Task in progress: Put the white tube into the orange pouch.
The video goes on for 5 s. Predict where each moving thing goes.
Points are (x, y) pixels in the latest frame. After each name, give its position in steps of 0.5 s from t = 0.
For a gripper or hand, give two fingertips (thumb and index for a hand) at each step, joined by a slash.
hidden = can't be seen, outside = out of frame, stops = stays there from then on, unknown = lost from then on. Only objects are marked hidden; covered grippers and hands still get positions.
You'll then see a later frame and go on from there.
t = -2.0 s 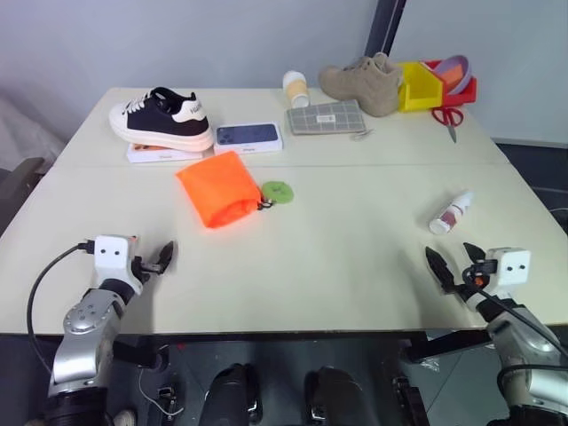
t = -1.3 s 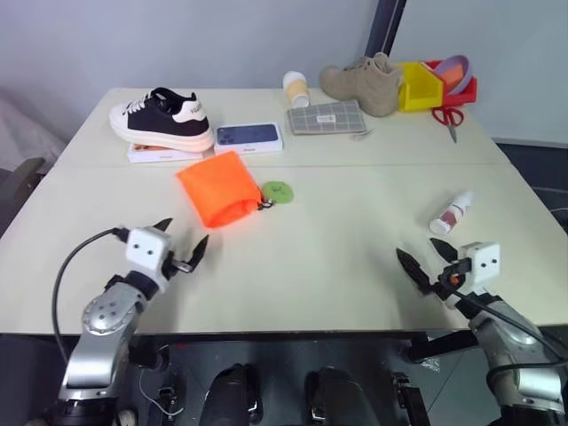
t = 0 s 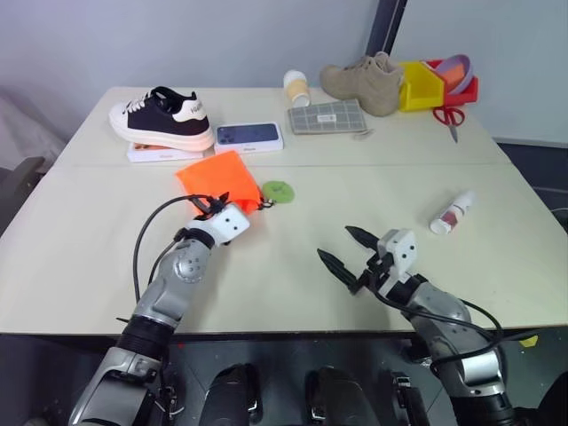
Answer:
orange drawstring pouch: (219, 189) (216, 187) (217, 187) (218, 189) (218, 189) (218, 189) (219, 191) (222, 193) (230, 201) (240, 213) (230, 220)
white tube with red label: (450, 214) (450, 214) (450, 214) (450, 214) (448, 213) (445, 208) (308, 215) (274, 233) (263, 225) (248, 223) (237, 229)
left gripper: (229, 192)/(233, 211) (212, 201)/(217, 211) (222, 201)/(225, 208) (239, 196)/(240, 201) (240, 196)/(241, 201) (240, 197)/(241, 202) (234, 190)/(237, 195) (243, 194)/(245, 199) (256, 209)/(259, 214) (263, 227)/(265, 232) (220, 244)/(225, 248)
right gripper: (317, 248)/(344, 226) (307, 232)/(335, 210) (343, 207)/(380, 192) (430, 214)/(469, 216) (428, 216)/(459, 223) (435, 218)/(453, 221) (317, 242)/(334, 230) (286, 258)/(300, 241) (270, 246)/(283, 231) (251, 241)/(264, 227) (272, 259)/(290, 227)

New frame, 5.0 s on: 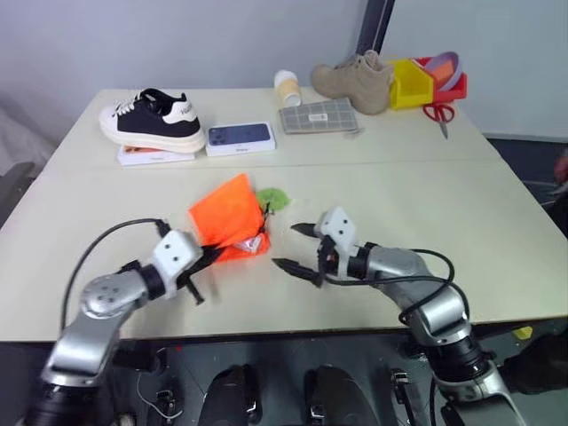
green ring charm: (272, 199) (270, 206) (271, 206) (291, 202) (314, 193) (322, 183) (318, 178) (319, 174) (329, 166) stops
left gripper: (220, 244)/(225, 248) (215, 245)/(230, 267) (207, 235)/(223, 254) (211, 222)/(229, 239) (225, 209)/(247, 234) (250, 203)/(268, 232) (269, 202)/(290, 237) (273, 203)/(300, 234) (271, 205)/(299, 234) (278, 197)/(307, 225) (283, 196)/(313, 221)
right gripper: (272, 259)/(290, 227) (267, 227)/(287, 197) (269, 218)/(285, 204) (294, 214)/(302, 206) (319, 208)/(323, 202) (325, 199)/(331, 192) (321, 195)/(327, 188) (320, 190)/(327, 184) (329, 182)/(336, 176) stops
human hand: (564, 179)/(556, 182) (552, 176)/(542, 183) outside outside (558, 179)/(549, 183) (546, 171)/(535, 178) outside outside (548, 170)/(539, 176) (563, 190)/(559, 197) outside

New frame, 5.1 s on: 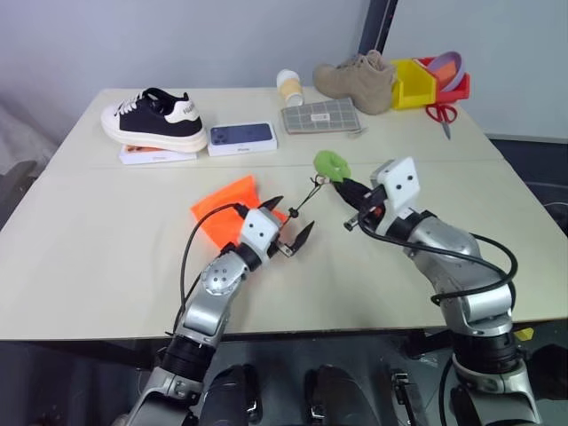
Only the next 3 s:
green ring charm: (332, 166) (331, 168) (329, 169) (328, 170) (340, 174) (331, 202) (325, 219)
left gripper: (284, 196)/(314, 221) (291, 191)/(319, 221) (297, 201)/(322, 231) (304, 212)/(311, 219) (272, 245)/(277, 253) (256, 241)/(269, 262) (199, 226)/(223, 246)
right gripper: (332, 182)/(338, 176) (331, 183)/(337, 178) (329, 185)/(335, 178) (328, 185)/(335, 179) (341, 186)/(349, 181) (332, 203)/(352, 187) (335, 229)/(362, 206)

